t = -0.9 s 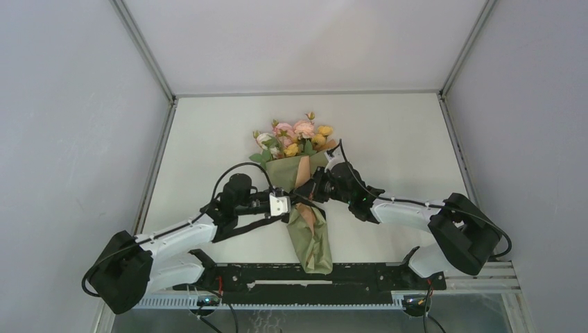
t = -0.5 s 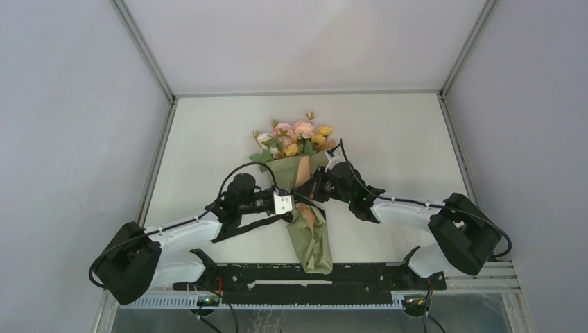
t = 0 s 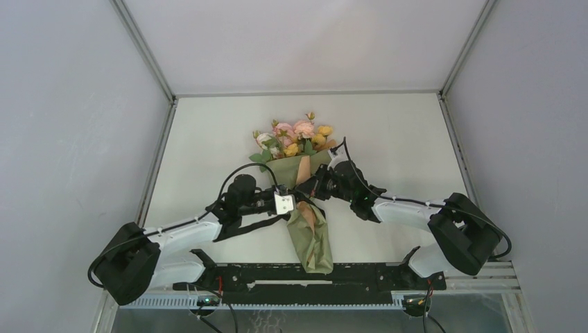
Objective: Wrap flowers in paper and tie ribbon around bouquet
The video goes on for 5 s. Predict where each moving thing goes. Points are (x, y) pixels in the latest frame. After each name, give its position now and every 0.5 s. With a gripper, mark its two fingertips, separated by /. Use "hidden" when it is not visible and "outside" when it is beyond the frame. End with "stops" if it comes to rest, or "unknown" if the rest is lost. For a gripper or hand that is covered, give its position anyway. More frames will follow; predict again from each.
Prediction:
black ribbon: (275, 217) (275, 217) (275, 217) (276, 217) (275, 217) (275, 217) (275, 217) (278, 214) (289, 208) (296, 207) (297, 208)
robot's left gripper: (297, 192)/(298, 202) (300, 199)/(300, 199) (299, 209)/(299, 209) (299, 211)/(299, 211) (295, 206)/(295, 221) (283, 208)/(296, 217) (289, 215)/(289, 216) (279, 213)/(279, 213) (272, 202)/(272, 202) (261, 205)/(261, 205) (257, 202)/(257, 202)
robot's right gripper: (296, 188)/(296, 188) (298, 189)/(298, 189) (299, 193)/(299, 193) (304, 190)/(304, 190) (305, 191)/(305, 191) (304, 191)/(304, 191) (305, 191)/(305, 191) (317, 184)/(317, 184) (339, 198)/(339, 198) (341, 202)/(341, 202) (342, 207)/(342, 207)

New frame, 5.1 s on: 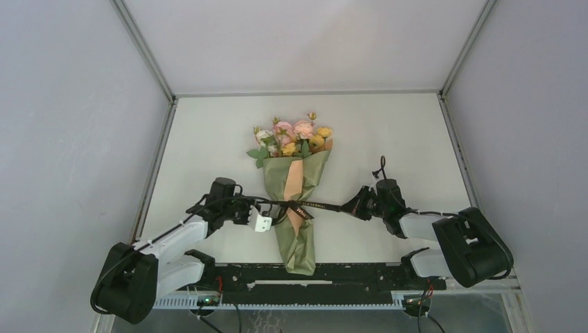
black ribbon: (297, 208) (291, 208) (286, 208) (283, 208) (283, 209) (286, 211) (288, 212) (288, 212) (288, 212) (286, 212) (282, 212)
robot's left gripper: (255, 201)/(255, 201) (254, 202)/(254, 202) (254, 205)/(254, 205) (254, 204)/(254, 204) (254, 203)/(254, 203) (253, 204)/(253, 204) (253, 204)/(253, 204) (253, 204)/(253, 204) (251, 202)/(251, 202) (244, 201)/(244, 201) (243, 197)/(244, 222)
robot's right gripper: (341, 207)/(341, 207) (341, 208)/(341, 208) (308, 204)/(317, 200) (288, 208)/(293, 205) (291, 210)/(291, 210) (303, 234)/(303, 234) (316, 217)/(326, 213) (312, 212)/(320, 211) (322, 210)/(322, 210) (330, 216)/(330, 216) (336, 208)/(342, 209)

